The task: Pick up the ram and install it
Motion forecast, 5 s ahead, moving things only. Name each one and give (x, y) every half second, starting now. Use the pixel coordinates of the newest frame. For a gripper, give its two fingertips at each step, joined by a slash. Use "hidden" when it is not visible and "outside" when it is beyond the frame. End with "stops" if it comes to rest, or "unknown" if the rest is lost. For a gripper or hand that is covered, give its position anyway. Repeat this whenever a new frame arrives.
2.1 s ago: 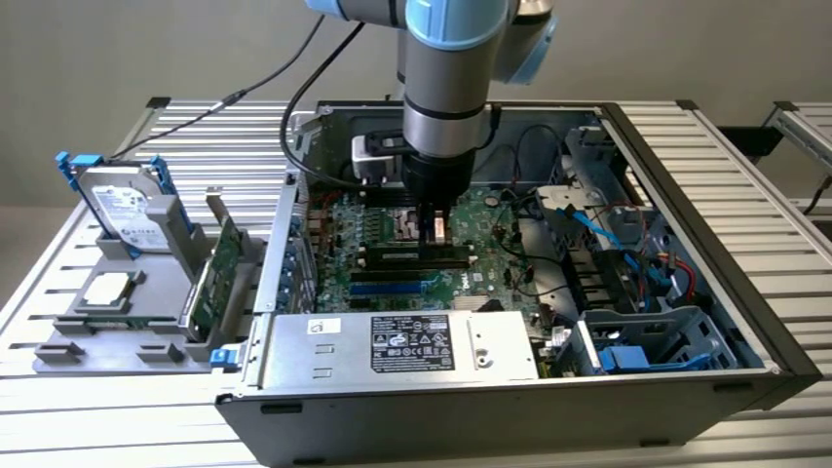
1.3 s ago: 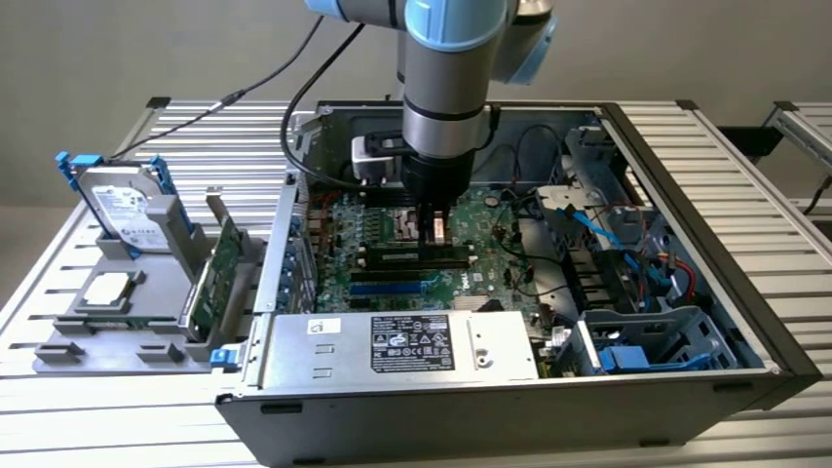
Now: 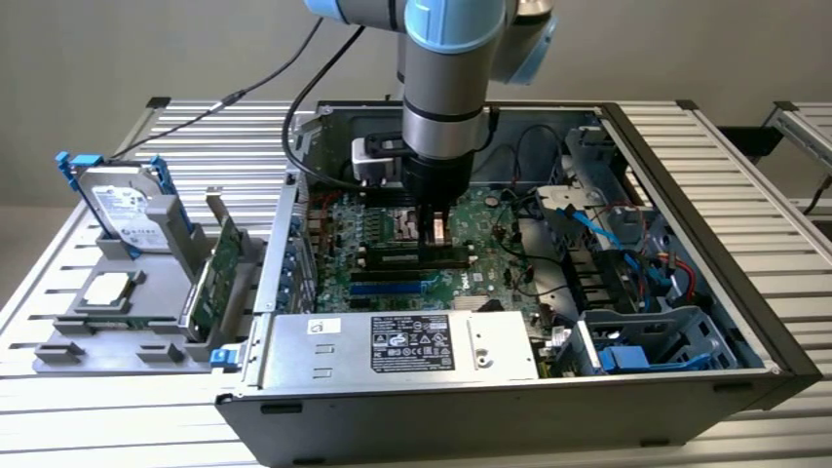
gripper: (425, 254)/(425, 257) (425, 252)/(426, 259) (424, 246)/(427, 264) (423, 235)/(428, 262) (422, 229)/(427, 256) (422, 228)/(426, 254) (423, 235)/(425, 249) (423, 241)/(424, 244) stops

